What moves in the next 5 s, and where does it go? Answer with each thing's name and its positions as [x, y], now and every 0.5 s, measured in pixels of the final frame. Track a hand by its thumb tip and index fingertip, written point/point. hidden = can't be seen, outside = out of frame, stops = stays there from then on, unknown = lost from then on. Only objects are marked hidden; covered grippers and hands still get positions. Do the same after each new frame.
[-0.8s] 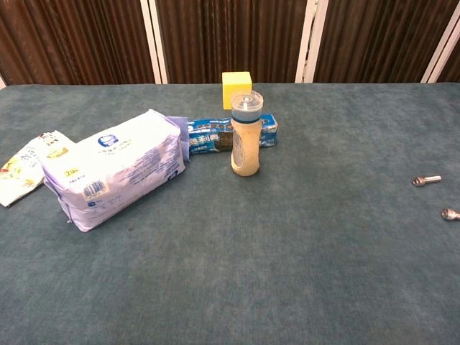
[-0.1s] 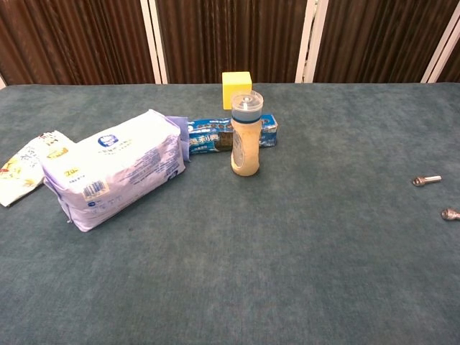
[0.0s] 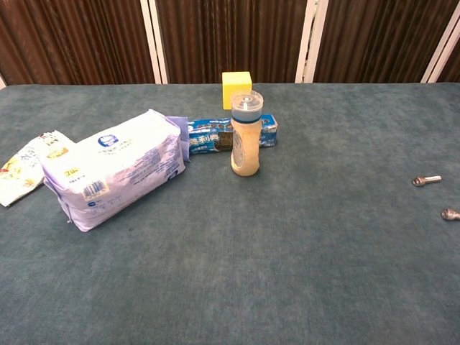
silver metal bolt: [455, 215] [455, 215] [455, 215] [456, 217] [458, 205] hidden hidden hidden hidden hidden hidden

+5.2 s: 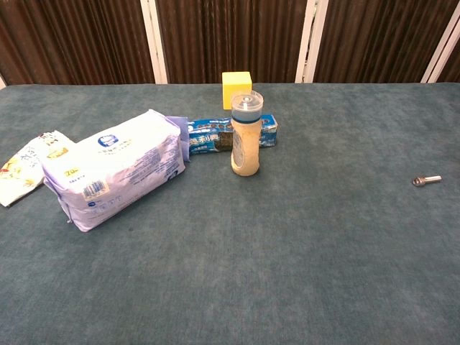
silver metal bolt: [426, 180] [426, 180] [425, 179] [426, 178] [439, 169] [456, 161] hidden hidden hidden hidden hidden
right robot hand: outside [445, 190]/[436, 171] [431, 183]/[425, 172] [434, 181]/[430, 172] [446, 171]/[444, 162] [459, 166]/[459, 157] [459, 178]/[459, 169] [459, 179]/[459, 170] [459, 178]/[459, 169] [459, 178]/[459, 166] outside

